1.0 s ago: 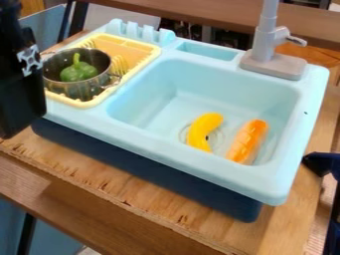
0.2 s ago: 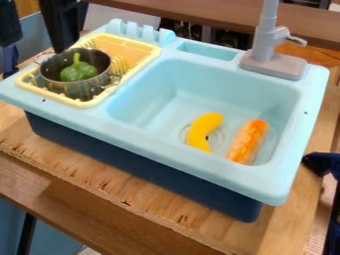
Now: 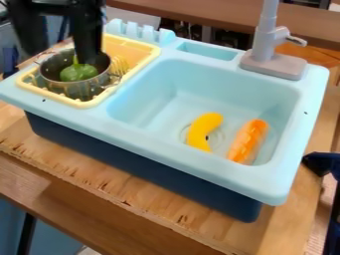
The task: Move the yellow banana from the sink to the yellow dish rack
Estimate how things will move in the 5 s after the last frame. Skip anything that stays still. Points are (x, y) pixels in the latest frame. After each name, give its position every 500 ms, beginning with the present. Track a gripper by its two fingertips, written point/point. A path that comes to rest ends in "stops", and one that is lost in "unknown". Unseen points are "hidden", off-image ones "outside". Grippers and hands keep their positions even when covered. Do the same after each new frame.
yellow banana: (203, 132) (203, 132) (203, 132) (203, 132) (203, 132) (203, 132) (203, 132) (201, 130) (171, 97) (120, 55) (73, 33)
black robot gripper: (36, 53)/(89, 61) (91, 64)/(142, 69) (108, 79)/(159, 84) (136, 96)/(186, 101) (165, 113)/(213, 117) (172, 126)/(219, 130) (167, 138)/(214, 144) (181, 138)/(213, 139) (155, 105)/(182, 101) (106, 66)/(130, 56) (63, 47)/(79, 32)

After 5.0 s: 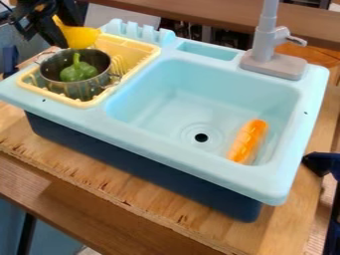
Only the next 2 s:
yellow banana: (73, 33) (84, 20) (95, 27) (111, 37) (115, 43)
black robot gripper: (63, 47)/(79, 32) (75, 34)/(88, 20) (85, 40)/(98, 26) (101, 44)/(113, 31) (103, 45)/(116, 32)

